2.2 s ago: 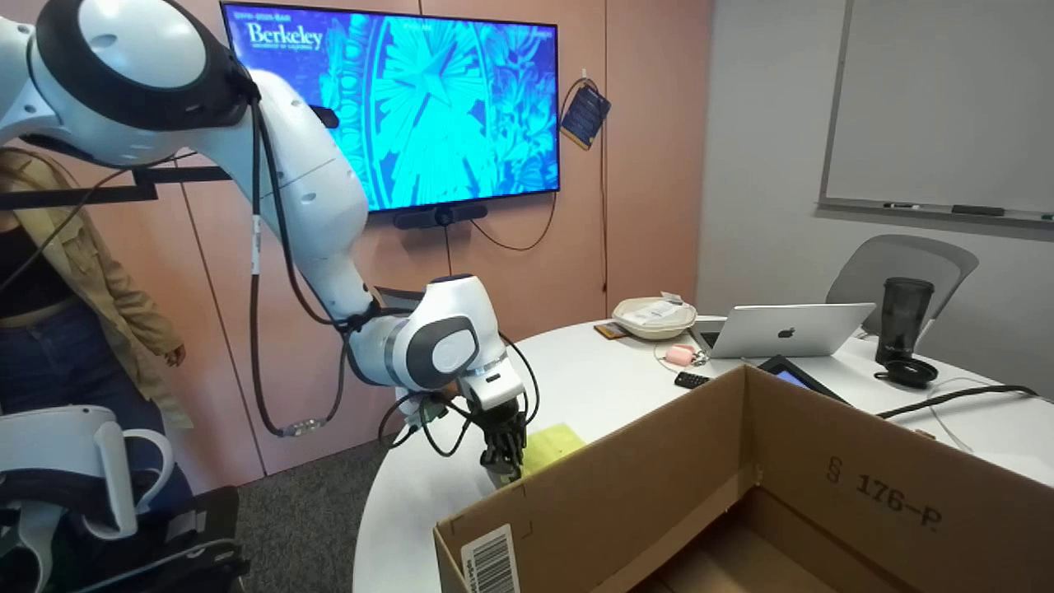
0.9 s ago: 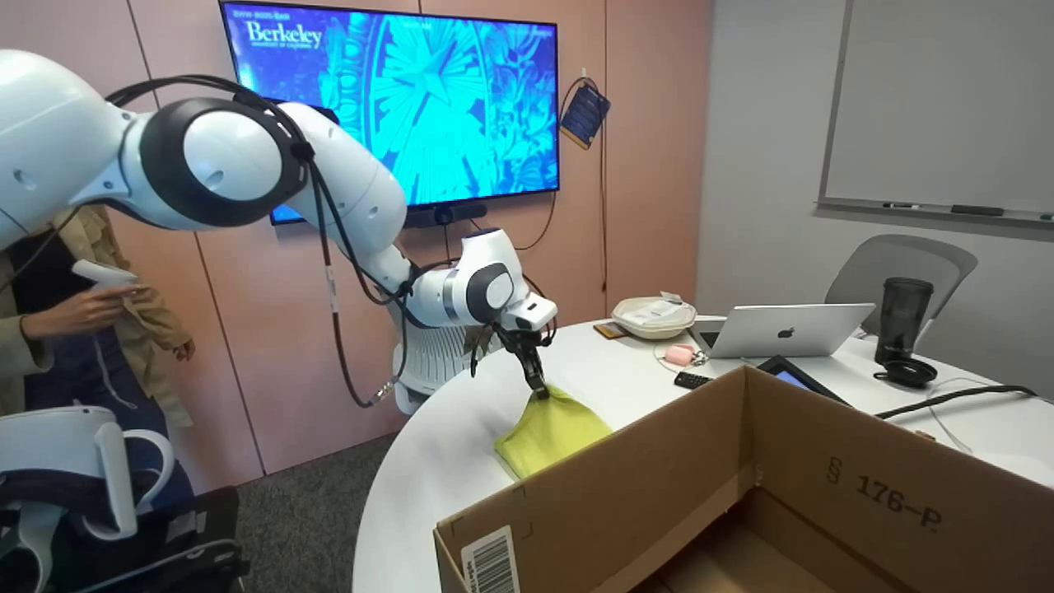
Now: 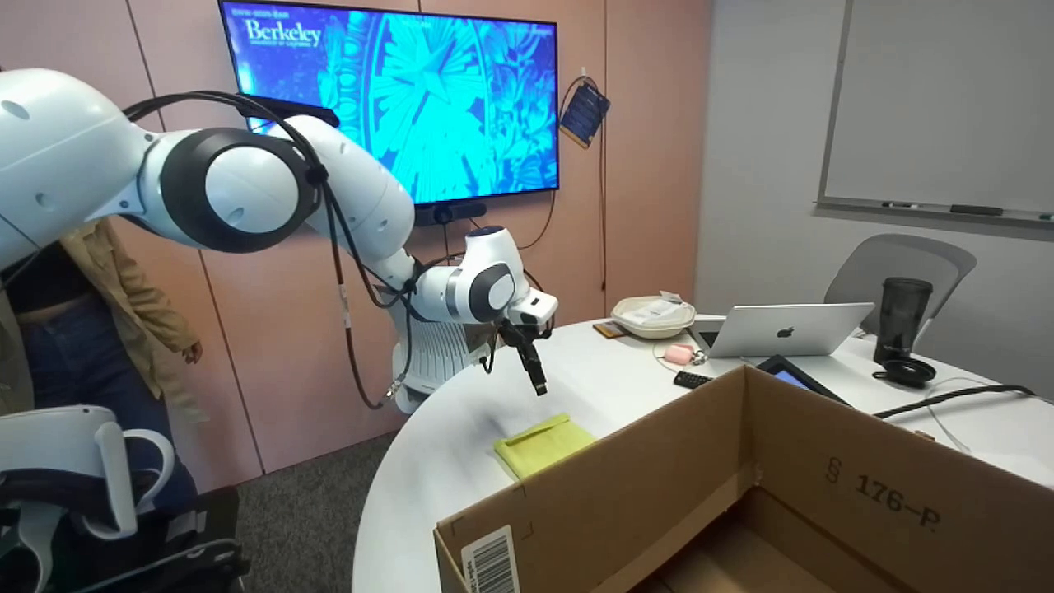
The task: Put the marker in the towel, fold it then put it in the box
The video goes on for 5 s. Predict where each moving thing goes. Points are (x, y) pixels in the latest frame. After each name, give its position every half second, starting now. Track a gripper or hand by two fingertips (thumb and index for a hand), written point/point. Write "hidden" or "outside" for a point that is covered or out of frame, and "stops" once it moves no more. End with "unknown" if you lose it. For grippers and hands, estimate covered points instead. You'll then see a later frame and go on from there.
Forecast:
hand on the right: (184, 361)/(193, 364) (81, 399)/(92, 402) (54, 400)/(64, 405) (41, 404)/(51, 407) (35, 404)/(44, 409) (32, 404)/(42, 409) (30, 405)/(40, 410) (31, 404)/(41, 409) (34, 404)/(44, 409) (41, 403)/(51, 408) (49, 402)/(59, 407)
gripper: (543, 392)/(533, 368) (534, 409)/(511, 388) (542, 442)/(505, 428) (531, 431)/(489, 430) (525, 428)/(482, 433) (518, 443)/(474, 449) (519, 447)/(476, 454) (529, 444)/(486, 451) (529, 449)/(492, 454) (527, 450)/(516, 451) (527, 447)/(524, 446)

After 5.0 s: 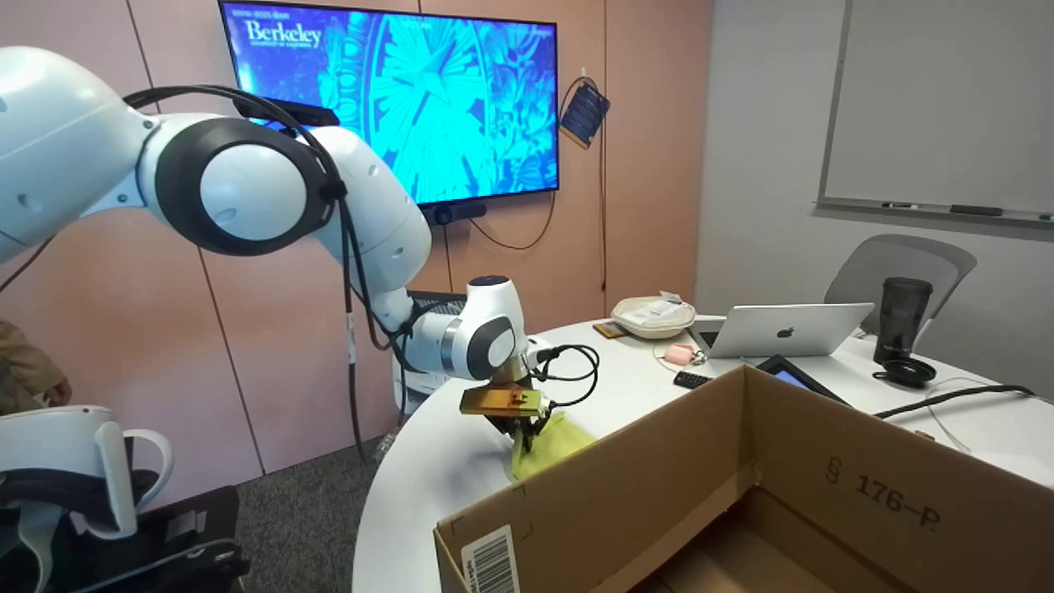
yellow-green towel: (557, 453) (560, 457) (562, 464) (556, 474) (552, 477) (545, 475) (528, 472) (514, 468) stops
gripper: (527, 447)/(524, 446) (541, 447)/(538, 446) (557, 462)/(554, 459) (552, 511)/(550, 507) (557, 518)/(556, 514) (550, 522)/(538, 496) (507, 496)/(490, 460) (473, 458)/(454, 425) (500, 473)/(480, 438) (542, 498)/(521, 459) (541, 519)/(523, 477)

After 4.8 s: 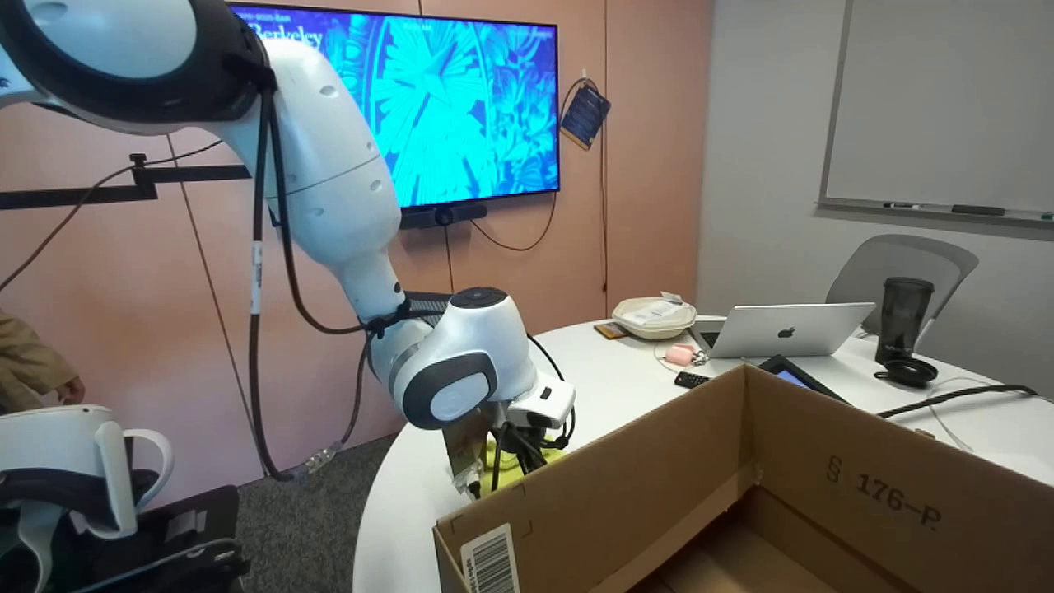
yellow-green towel: (520, 471) (514, 474) (511, 474) (513, 477) (515, 481) (517, 483) (517, 483) (515, 479) (511, 471) (504, 460) (500, 447)
gripper: (548, 508)/(528, 467) (525, 536)/(512, 492) (504, 552)/(502, 506) (509, 554)/(515, 506) (528, 563)/(536, 514) (537, 547)/(541, 523) (539, 536)/(540, 529) (541, 520)/(541, 517) (543, 482)/(543, 478) (504, 454)/(503, 451) (490, 436)/(489, 434)

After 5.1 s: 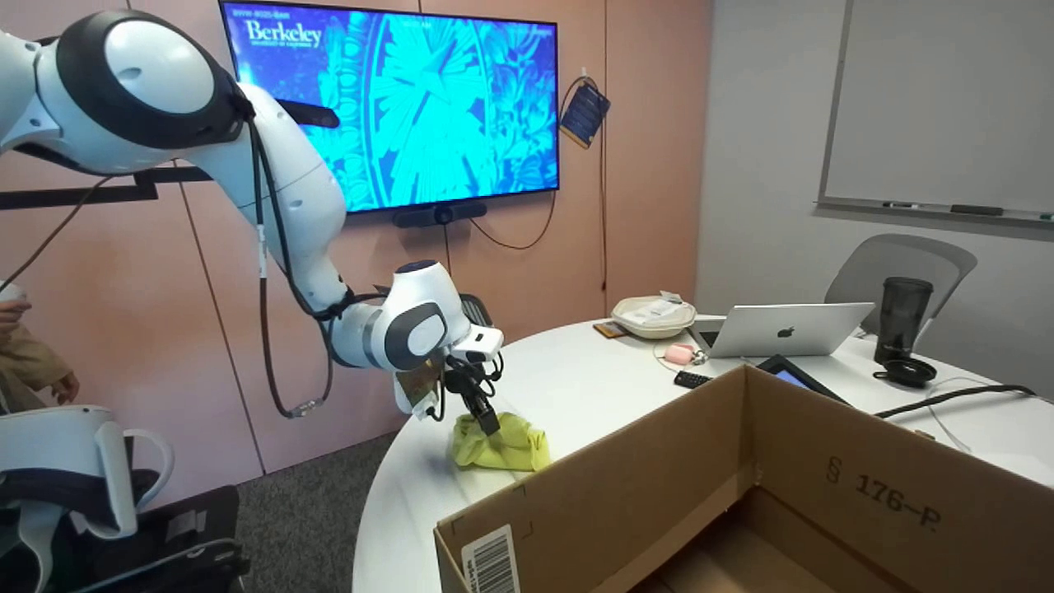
hand on the left: (11, 295)/(30, 305) (10, 288)/(32, 296) (8, 280)/(34, 287) (7, 273)/(36, 278) outside outside outside (3, 298)/(22, 303) (9, 313)/(39, 322) (13, 325)/(40, 333) (4, 309)/(21, 317)
gripper: (490, 433)/(489, 431) (481, 435)/(479, 434) (485, 437)/(478, 436) (494, 427)/(466, 420) (489, 402)/(455, 392) (482, 403)/(447, 393) (476, 418)/(441, 407) (464, 425)/(428, 414) (468, 434)/(433, 422) (475, 441)/(442, 427) (472, 441)/(455, 433)

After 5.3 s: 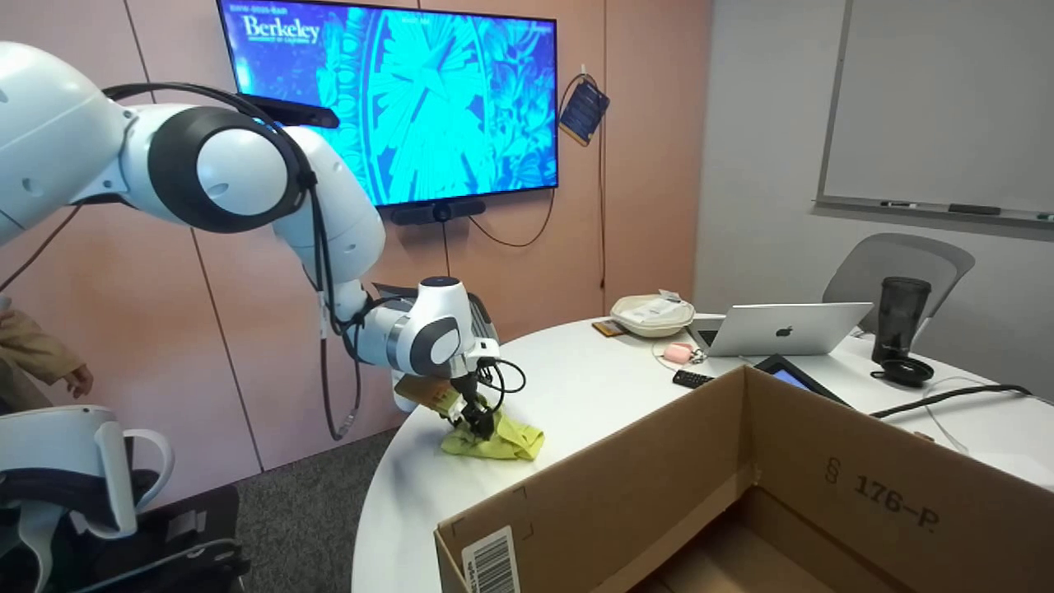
yellow-green towel: (494, 437) (513, 405) (533, 373) (577, 345) (639, 320) (691, 349) (732, 440) (771, 529) (771, 578) hidden hidden
gripper: (471, 439)/(464, 435) (484, 433)/(483, 433) (516, 388)/(514, 387) (557, 318)/(556, 317) (613, 275)/(612, 274) (673, 338)/(673, 336) (715, 469)/(715, 466) (743, 517)/(744, 513) (753, 553)/(764, 519) (755, 570)/(784, 487) (692, 392)/(703, 336)

